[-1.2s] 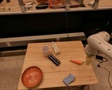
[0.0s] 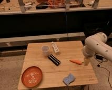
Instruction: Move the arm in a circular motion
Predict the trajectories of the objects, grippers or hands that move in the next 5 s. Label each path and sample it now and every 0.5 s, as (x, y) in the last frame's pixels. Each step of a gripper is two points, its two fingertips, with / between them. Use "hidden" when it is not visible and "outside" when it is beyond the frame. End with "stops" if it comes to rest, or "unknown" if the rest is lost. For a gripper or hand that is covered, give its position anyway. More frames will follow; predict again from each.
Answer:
robot's right gripper: (84, 66)/(81, 53) (81, 68)/(77, 54) (74, 69)/(70, 56) (68, 69)/(63, 55) (64, 67)/(58, 54) (59, 64)/(54, 52) (59, 62)/(53, 50) (59, 61)/(54, 49) (59, 59)/(55, 48) (65, 58)/(61, 47) (71, 58)/(68, 47)

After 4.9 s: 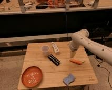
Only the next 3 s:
robot's right gripper: (71, 58)/(68, 47) (75, 60)/(72, 49) (76, 64)/(73, 52) (76, 68)/(72, 56) (71, 68)/(67, 56) (68, 67)/(63, 55) (64, 64)/(59, 53)

